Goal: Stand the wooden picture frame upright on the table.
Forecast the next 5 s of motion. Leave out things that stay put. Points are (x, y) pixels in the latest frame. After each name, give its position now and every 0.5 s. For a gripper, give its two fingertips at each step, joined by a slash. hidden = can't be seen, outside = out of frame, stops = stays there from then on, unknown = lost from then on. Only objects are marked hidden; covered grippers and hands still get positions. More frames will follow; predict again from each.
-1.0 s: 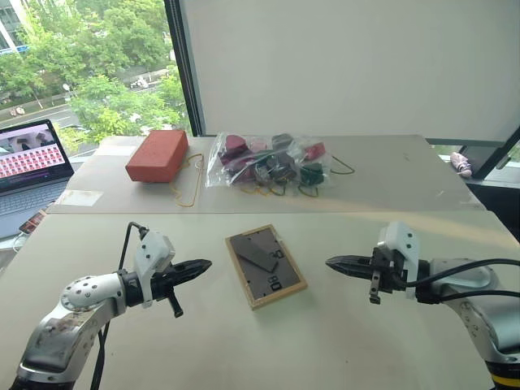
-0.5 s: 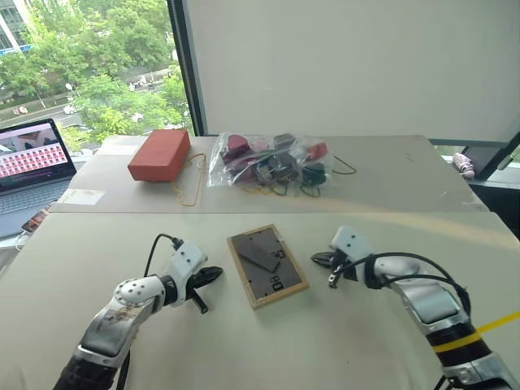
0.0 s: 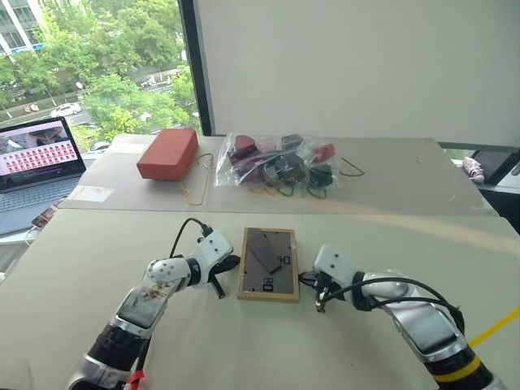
wooden picture frame: (269, 264) (263, 264) (263, 264) (257, 261) (256, 259) (255, 258) (254, 260) (257, 263) (258, 263) (256, 261) (255, 259)
left gripper: (240, 258)/(240, 261) (227, 268)/(227, 271) (224, 259)/(222, 277) (242, 257)/(237, 278) (247, 262)/(242, 275) (246, 263)/(242, 274) (244, 264)/(241, 274) (248, 267)/(244, 277) (249, 267)/(245, 277) (247, 265)/(243, 276) (246, 262)/(242, 274)
right gripper: (298, 275)/(298, 279) (303, 280)/(303, 282) (300, 273)/(300, 276) (286, 275)/(286, 277) (292, 271)/(292, 273) (266, 239)/(264, 242) (243, 246)/(237, 252) (244, 244)/(238, 251) (306, 229)/(293, 248) (281, 247)/(281, 278) (269, 259)/(272, 276)

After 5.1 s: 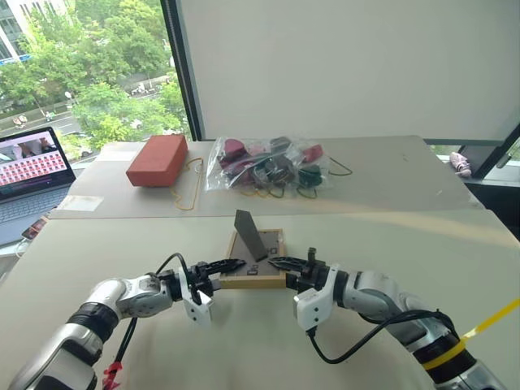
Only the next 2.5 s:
wooden picture frame: (255, 258) (266, 228) (275, 215) (275, 224) stops
left gripper: (245, 262)/(242, 274) (213, 241)/(229, 269) (197, 235)/(223, 259) (196, 236)/(223, 257) (182, 242)/(209, 254) (173, 241)/(201, 245)
right gripper: (268, 261)/(271, 274) (282, 228)/(279, 238) (290, 214)/(281, 224) (299, 226)/(287, 237) (350, 240)/(327, 249) (376, 245)/(337, 244)

